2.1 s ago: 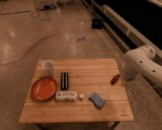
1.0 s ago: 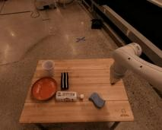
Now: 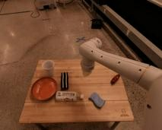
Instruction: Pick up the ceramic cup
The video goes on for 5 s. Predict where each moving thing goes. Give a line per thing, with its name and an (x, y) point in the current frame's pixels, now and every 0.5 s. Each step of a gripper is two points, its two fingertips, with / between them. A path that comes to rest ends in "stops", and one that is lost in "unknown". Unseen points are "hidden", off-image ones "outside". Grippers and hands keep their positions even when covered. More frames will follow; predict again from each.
robot's right gripper: (84, 81)/(77, 71) (78, 80)/(69, 69) (71, 79)/(62, 68) (63, 78)/(56, 67) (58, 76)/(53, 68) (56, 75)/(53, 71) (58, 77)/(54, 70) (59, 78)/(55, 71) (57, 77)/(52, 70) stops

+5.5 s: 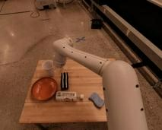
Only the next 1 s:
robot's right gripper: (57, 76)/(53, 69) (59, 77)/(51, 66) (58, 74)/(48, 63)

